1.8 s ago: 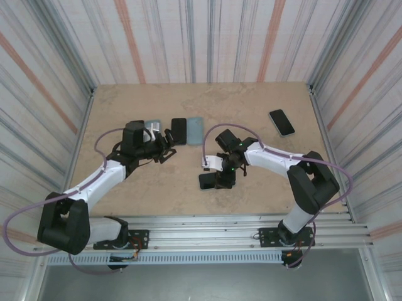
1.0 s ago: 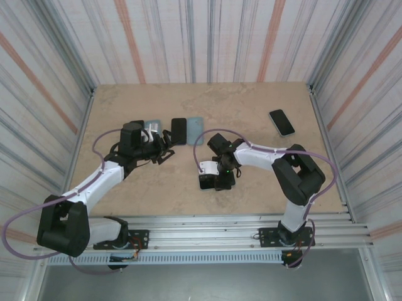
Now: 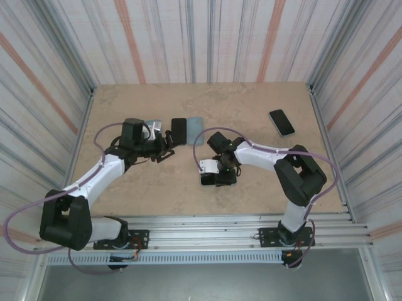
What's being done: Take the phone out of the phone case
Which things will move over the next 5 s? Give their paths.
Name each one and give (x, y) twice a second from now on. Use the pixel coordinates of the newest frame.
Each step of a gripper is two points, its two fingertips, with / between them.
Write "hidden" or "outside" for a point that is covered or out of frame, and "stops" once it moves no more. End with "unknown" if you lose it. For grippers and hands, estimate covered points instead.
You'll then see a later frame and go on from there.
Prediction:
black phone: (219, 177) (214, 166) (215, 163) (215, 161) (211, 150) (207, 134) (211, 128) (210, 122) (209, 119) (214, 109) (208, 109)
light blue phone case: (219, 177) (214, 166) (215, 163) (215, 161) (211, 151) (207, 135) (211, 128) (210, 122) (209, 119) (214, 109) (208, 109)
robot's left gripper: (174, 152)/(184, 141) (183, 157)/(192, 149) (198, 156)/(203, 153) (201, 158)/(203, 157) (202, 152)/(203, 152) (196, 134)/(196, 133) (202, 133)/(203, 131) (201, 130)/(201, 128) (200, 130)/(200, 124) (189, 111)/(191, 102) (200, 103)/(202, 96)
robot's right gripper: (218, 185)/(216, 170) (213, 176)/(213, 160) (212, 173)/(212, 156) (212, 170)/(212, 153) (211, 169)/(214, 146) (210, 139)/(227, 130) (210, 132)/(218, 140) (206, 127)/(208, 131) (206, 126)/(206, 127) (214, 119)/(214, 120) (209, 118)/(210, 119)

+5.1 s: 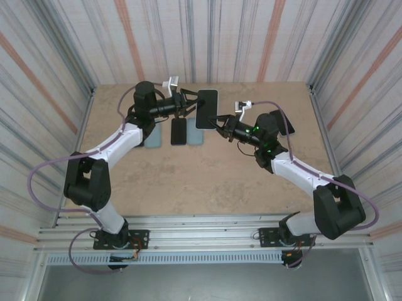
black phone: (207, 109) (208, 108) (207, 110) (205, 111) (208, 108) (210, 107) (211, 106) (210, 104) (208, 101) (206, 101) (205, 104)
light blue phone case: (207, 109) (208, 108) (207, 110) (205, 111) (208, 108) (210, 107) (211, 106) (210, 104) (208, 102) (206, 101) (205, 104)
robot's left gripper: (201, 103)/(202, 97) (202, 101)/(203, 98) (203, 99)/(203, 97) (199, 101)/(199, 99) (200, 100)/(200, 98) (202, 99)/(202, 98) (203, 99)/(203, 97) (202, 96)/(202, 94) (201, 99)/(201, 97) (197, 81)/(197, 80) (201, 91)/(201, 92)
robot's right gripper: (208, 119)/(208, 120) (209, 117)/(209, 118) (208, 119)/(208, 120) (211, 117)/(212, 122) (207, 125)/(209, 128) (208, 125)/(209, 127) (208, 125)/(209, 126) (209, 124)/(210, 124) (214, 125)/(216, 125) (222, 132)/(227, 128) (217, 136)/(218, 129)

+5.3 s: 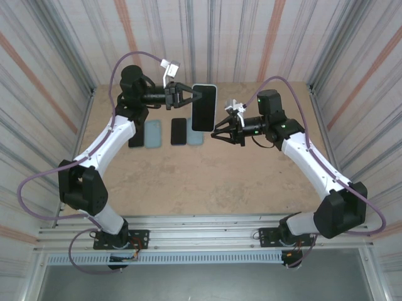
black phone: (204, 108) (203, 110) (202, 110) (202, 109) (203, 107) (205, 105) (207, 104) (210, 105) (211, 107) (214, 105) (219, 99)
light blue phone case: (204, 108) (203, 110) (202, 110) (202, 109) (203, 107) (205, 105) (207, 105) (210, 106) (211, 108) (214, 107) (220, 102)
robot's left gripper: (201, 94)/(201, 95) (201, 96)/(201, 97) (200, 97)/(200, 98) (200, 96)/(199, 96) (204, 98)/(203, 98) (203, 94)/(203, 93) (201, 92)/(201, 91) (204, 94)/(203, 93) (204, 99)/(204, 93) (204, 107)/(204, 94) (213, 123)/(214, 113)
robot's right gripper: (212, 136)/(212, 131) (208, 137)/(208, 134) (206, 138)/(206, 136) (206, 135)/(206, 133) (208, 133)/(209, 129) (210, 128)/(213, 122) (212, 118)/(214, 121) (215, 116)/(215, 118) (216, 117)/(216, 118) (219, 114)/(219, 115) (223, 108)/(223, 109)

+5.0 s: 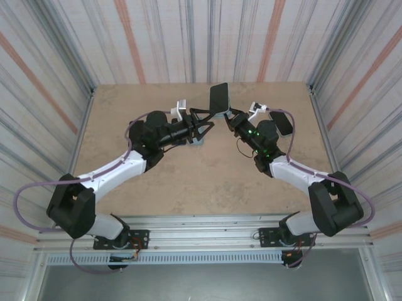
black phone: (219, 99) (216, 98) (216, 97) (217, 95) (218, 94) (219, 96) (221, 101) (224, 107) (223, 113) (222, 120) (221, 126)
light blue phone case: (220, 102) (218, 101) (218, 100) (218, 98) (218, 98) (222, 101) (235, 105) (249, 110) (248, 115) (244, 120) (241, 124)
robot's left gripper: (213, 123)/(214, 113) (214, 120)/(214, 110) (215, 116)/(214, 107) (215, 110)/(214, 102) (215, 104)/(215, 103) (218, 106)/(218, 105) (219, 103)/(219, 101) (222, 114)/(222, 112) (221, 132)/(222, 130) stops
robot's right gripper: (223, 108)/(223, 109) (220, 107)/(220, 108) (218, 107)/(219, 108) (220, 106)/(220, 106) (219, 105)/(219, 105) (222, 109)/(223, 110) (234, 114)/(235, 115) (252, 117)/(252, 118) (249, 125)/(249, 126) (245, 130)/(246, 131) (244, 131)/(244, 132)

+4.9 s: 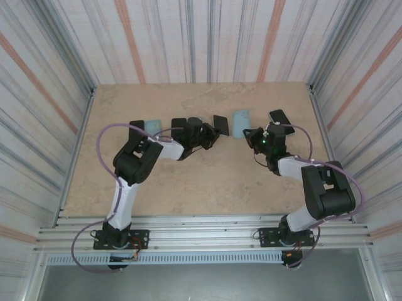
light blue phone case: (241, 124) (239, 124) (237, 123) (236, 126) (236, 129) stops
robot's left gripper: (221, 132)/(221, 131) (219, 136)/(221, 131) (215, 142)/(219, 134) (212, 145)/(217, 135) (211, 142)/(216, 132) (210, 137)/(217, 127) (212, 134)/(218, 124) (212, 125)/(221, 114) (214, 124)/(222, 112) (211, 125)/(219, 113) (211, 126)/(219, 114)
robot's right gripper: (244, 131)/(245, 132) (242, 130)/(243, 131) (240, 129)/(241, 130) (239, 133)/(239, 134) (237, 134)/(240, 138) (239, 135)/(244, 139) (240, 131)/(248, 136) (257, 109)/(276, 113) (274, 118)/(294, 117) (273, 126)/(291, 122) (274, 128)/(291, 124)

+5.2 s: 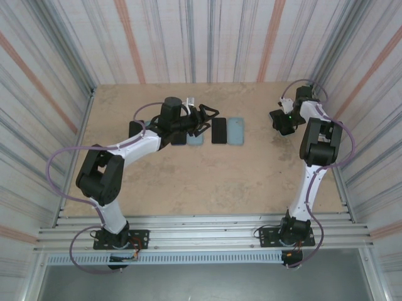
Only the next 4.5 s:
black phone in pale case: (281, 122) (281, 123) (281, 126) (273, 117) (245, 118) (234, 120) (229, 121) (225, 122) (224, 111) (225, 107)
robot's left gripper: (210, 125)/(218, 113) (209, 125)/(216, 113) (210, 123)/(217, 111) (211, 120)/(220, 110) (220, 115)/(232, 109) (223, 117)/(231, 113) (225, 115)/(227, 114) (223, 115)/(224, 114) (218, 104)/(219, 103) (220, 101)/(221, 100)
robot's right gripper: (273, 127)/(290, 123) (276, 128)/(289, 124) (275, 130)/(288, 127) (266, 121)/(279, 120) (240, 123)/(252, 121) (229, 125)/(241, 123) (223, 127)/(235, 123) (222, 128)/(237, 124) (233, 129)/(245, 131) (231, 125)/(234, 129)

